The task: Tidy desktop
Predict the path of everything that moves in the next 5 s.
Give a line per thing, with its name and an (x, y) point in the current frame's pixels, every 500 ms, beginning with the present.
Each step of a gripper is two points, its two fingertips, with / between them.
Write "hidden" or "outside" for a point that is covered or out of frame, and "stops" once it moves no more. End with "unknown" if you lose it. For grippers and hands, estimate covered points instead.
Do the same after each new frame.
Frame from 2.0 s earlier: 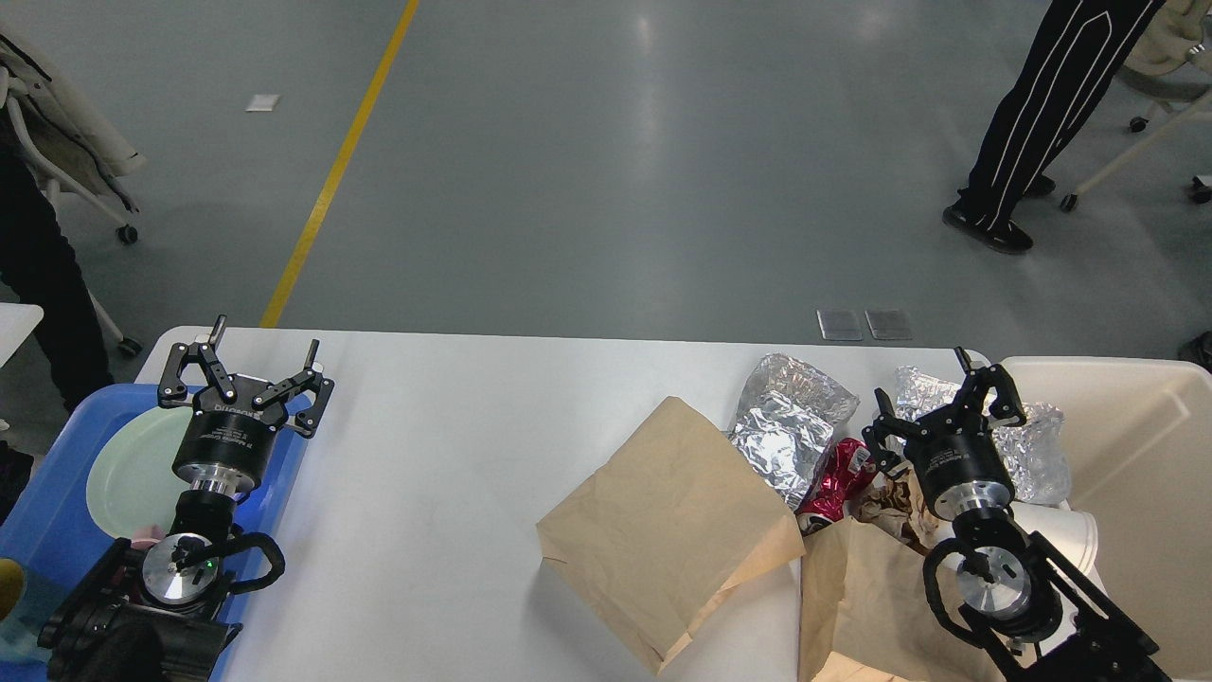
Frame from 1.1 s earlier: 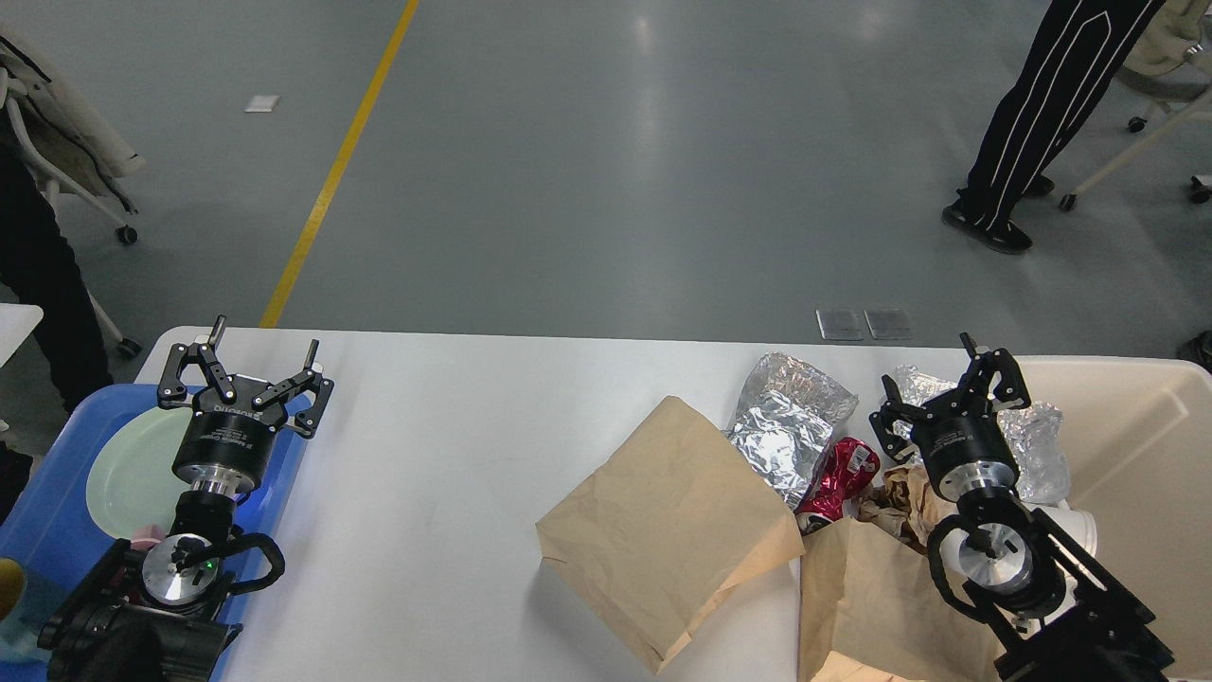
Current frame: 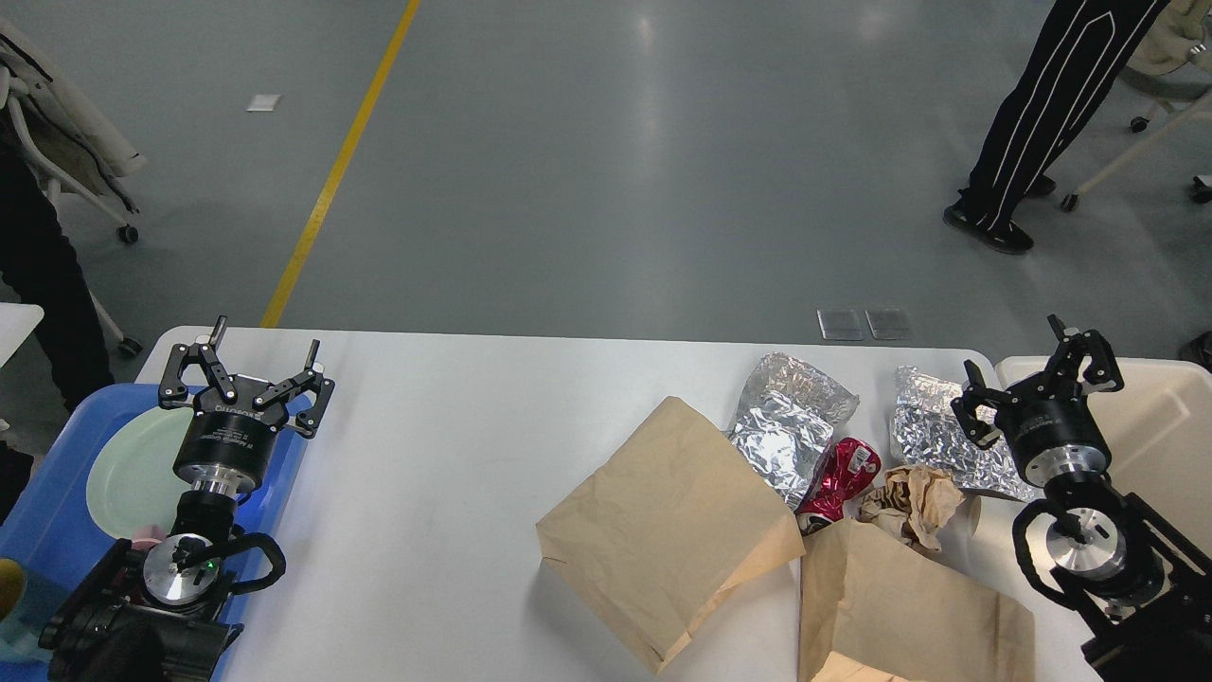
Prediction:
small brown paper bag: (909, 610) (909, 610) (909, 610) (909, 610) (909, 610) (909, 610) (909, 610) (909, 610) (909, 611) (899, 632) (901, 640)
robot's right gripper: (1043, 313)/(967, 355) (1010, 260)/(933, 305) (1017, 268)/(943, 316) (901, 238)/(916, 304) (816, 319)/(900, 340) (889, 369)/(1008, 379) (897, 394)/(1016, 407) (852, 552)/(946, 575) (810, 622)/(891, 647) (835, 673)/(835, 673) (834, 672)/(834, 672)

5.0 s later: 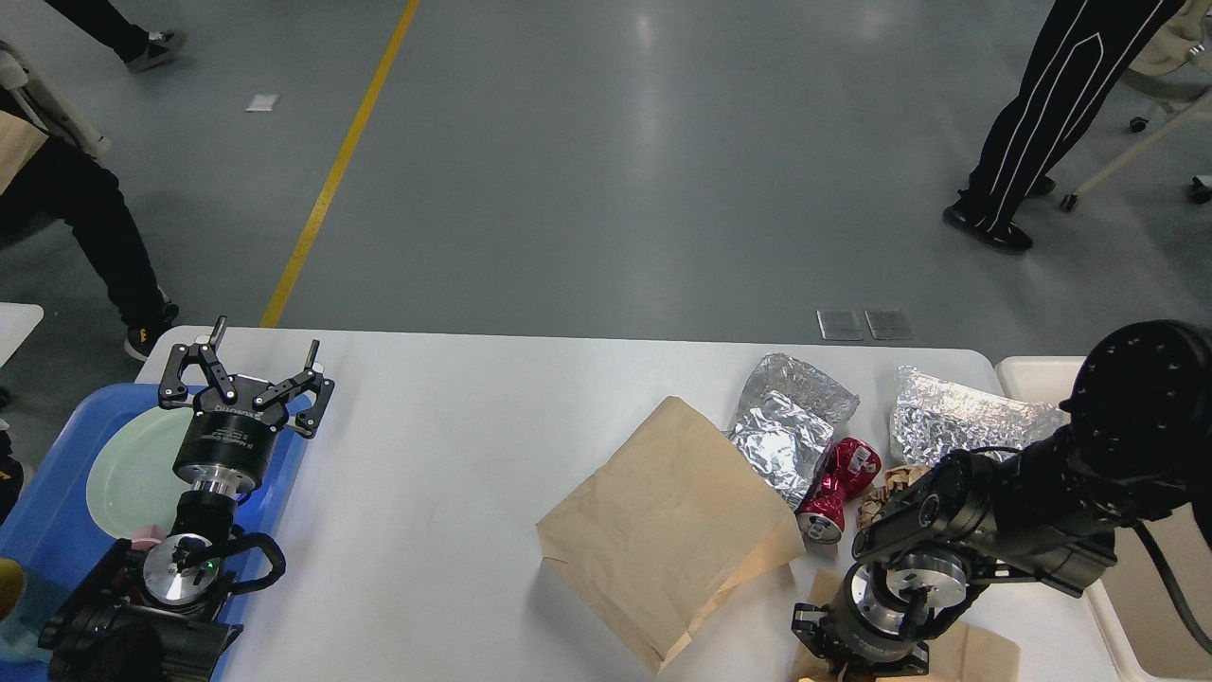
small brown paper bag: (901, 640) (940, 604) (1012, 517) (1038, 481) hidden hidden hidden (1178, 587) (1155, 608) (1155, 642) (1155, 642)
robot's right gripper: (835, 672)/(835, 672) (881, 659)/(881, 659) (967, 496)/(967, 496) (1016, 418)/(1016, 418) outside outside (1200, 584)/(1200, 584) (1150, 590)/(1194, 621) (1139, 572)/outside outside (1074, 374)/(1182, 397)

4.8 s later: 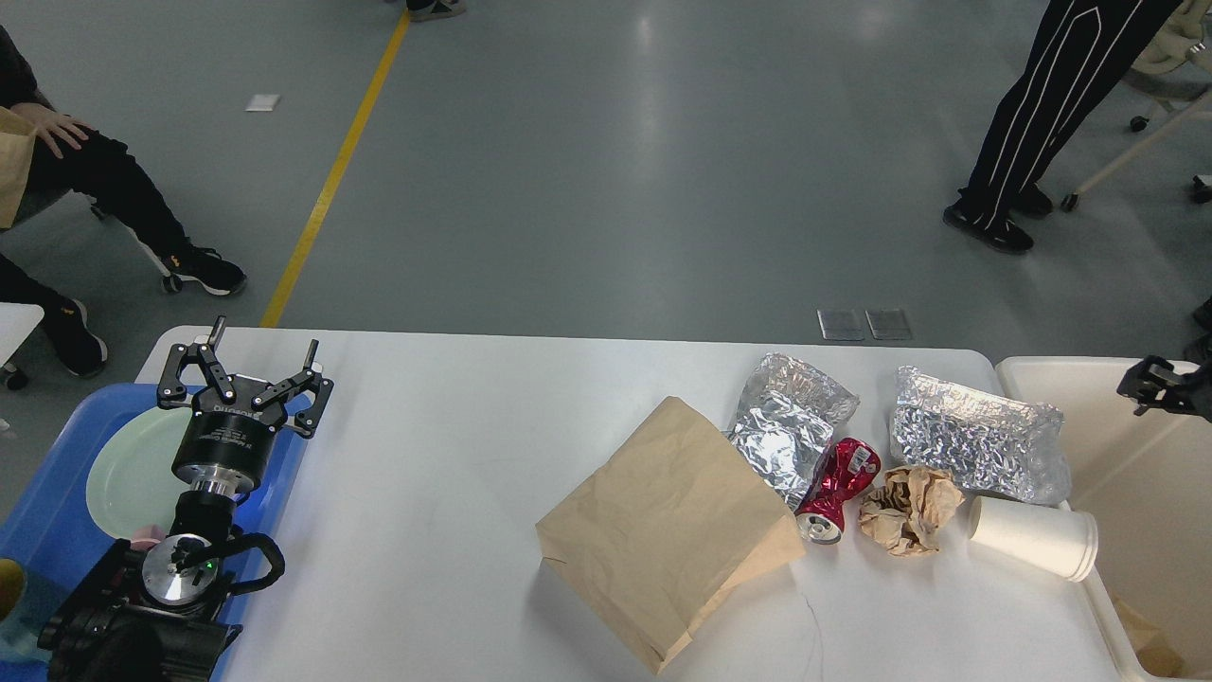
large brown paper bag: (669, 532) (669, 532) (669, 532) (669, 532) (669, 532) (666, 532) (657, 537) (663, 557) (716, 501) (769, 445) (826, 402)
robot's right gripper: (1135, 405)/outside (977, 364)/(1097, 372) (873, 398)/(1005, 404) (737, 453)/(839, 462) (695, 535)/(777, 580) (666, 552)/(728, 611) (672, 596)/(674, 597) (667, 615)/(667, 615) (679, 645)/(679, 645) (759, 572)/(759, 572) (855, 427)/(855, 427)

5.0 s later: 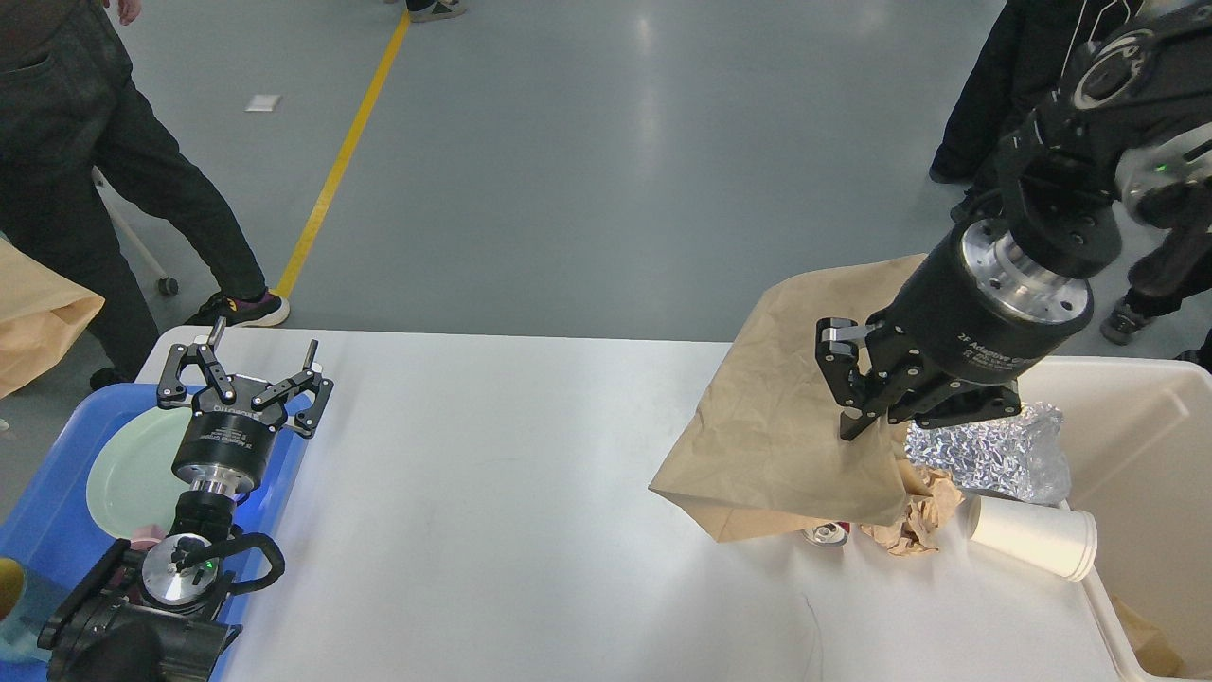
large brown paper bag: (812, 404) (1052, 374) (1201, 356) hidden (1168, 579) (1165, 589) (1161, 599) stops
robot's right gripper: (850, 429)/(850, 429) (1192, 325)/(1192, 325) outside outside (1192, 612)/(1192, 612) (1149, 585)/outside (1205, 553)/outside (1172, 477)/outside (976, 349)/(1093, 378) (885, 384)/(1001, 392) (768, 400)/(860, 412)

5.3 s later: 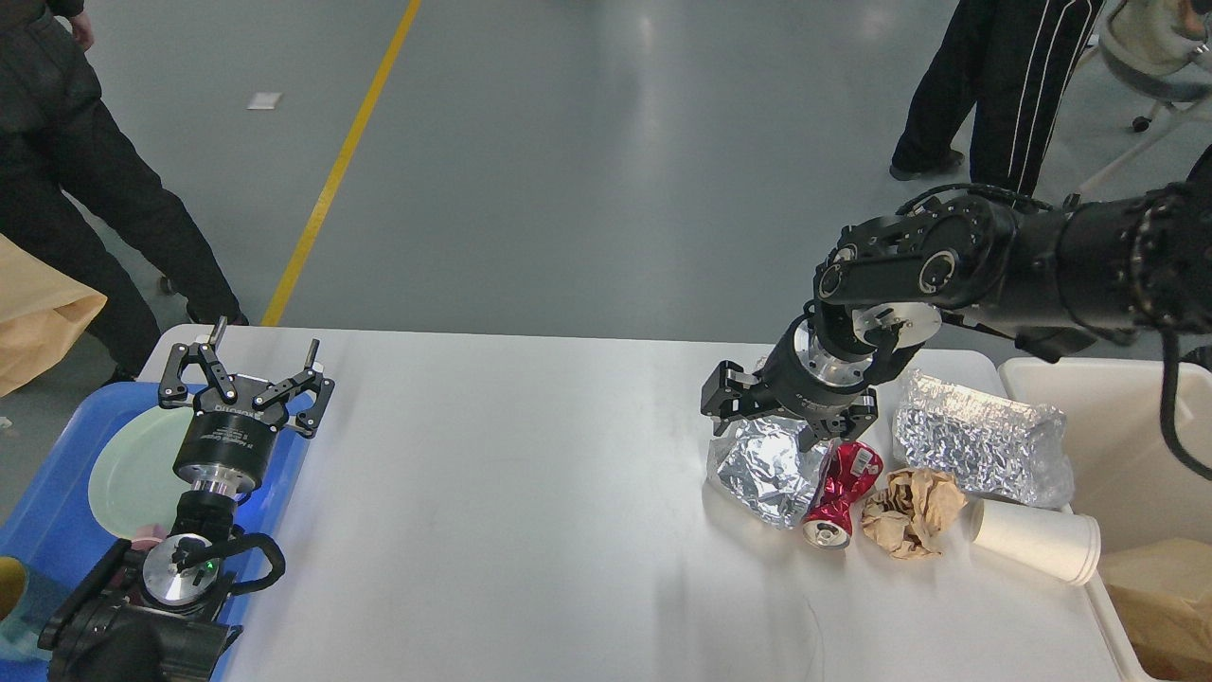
crumpled foil tray: (780, 439) (780, 439) (780, 439) (780, 439) (778, 440) (777, 446) (770, 460) (783, 419) (897, 343) (1014, 303) (1141, 295)
robot's right gripper: (720, 438)/(800, 449) (690, 469)/(751, 491) (703, 436)/(764, 456) (719, 401)/(772, 427) (718, 419)/(768, 445) (731, 453)/(743, 460) (720, 474)/(720, 474) (716, 420)/(716, 420) (843, 349)/(843, 349) (916, 295)/(916, 295) (1135, 289)/(1135, 289)

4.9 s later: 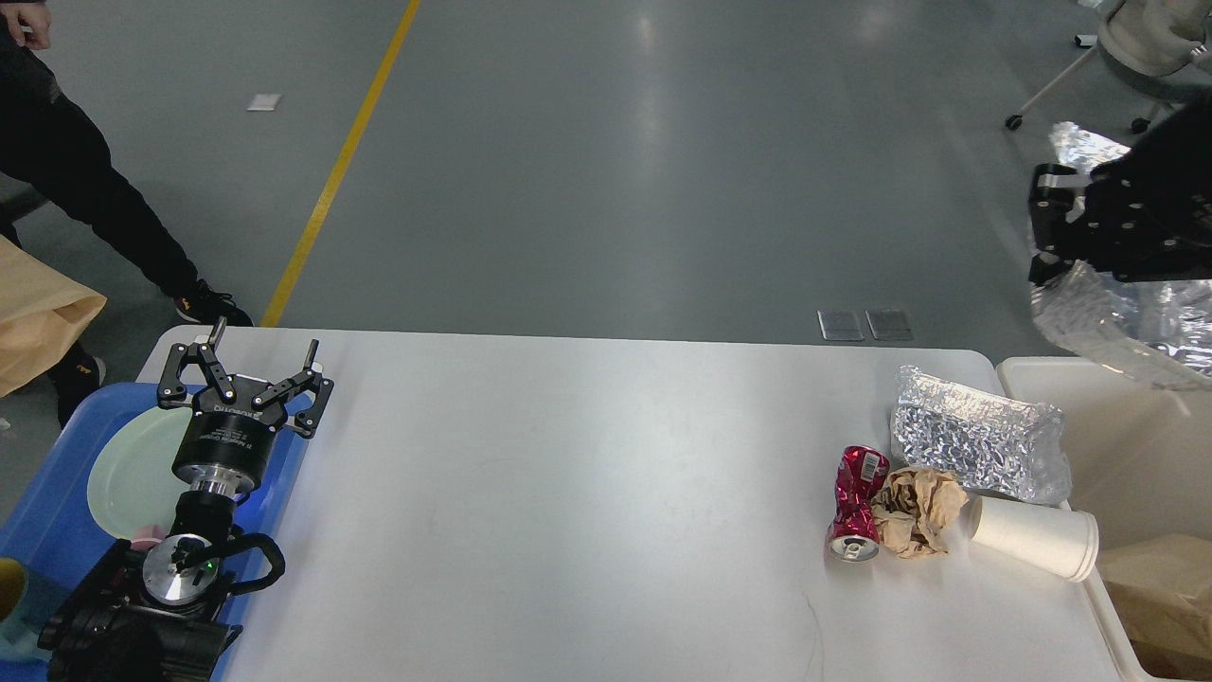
crumpled foil tray: (1136, 277) (1167, 403) (1198, 530) (1191, 572) (1182, 566) hidden hidden hidden hidden hidden hidden
robot's right gripper: (1086, 276)/(1086, 276) outside outside (1157, 558)/(1157, 558) (1131, 551)/(1152, 564) (1133, 499)/outside (1161, 418)/outside (1029, 322)/(1135, 350) (952, 368)/(1073, 388) (960, 372)/(1077, 403) (1035, 430)/(1111, 507)

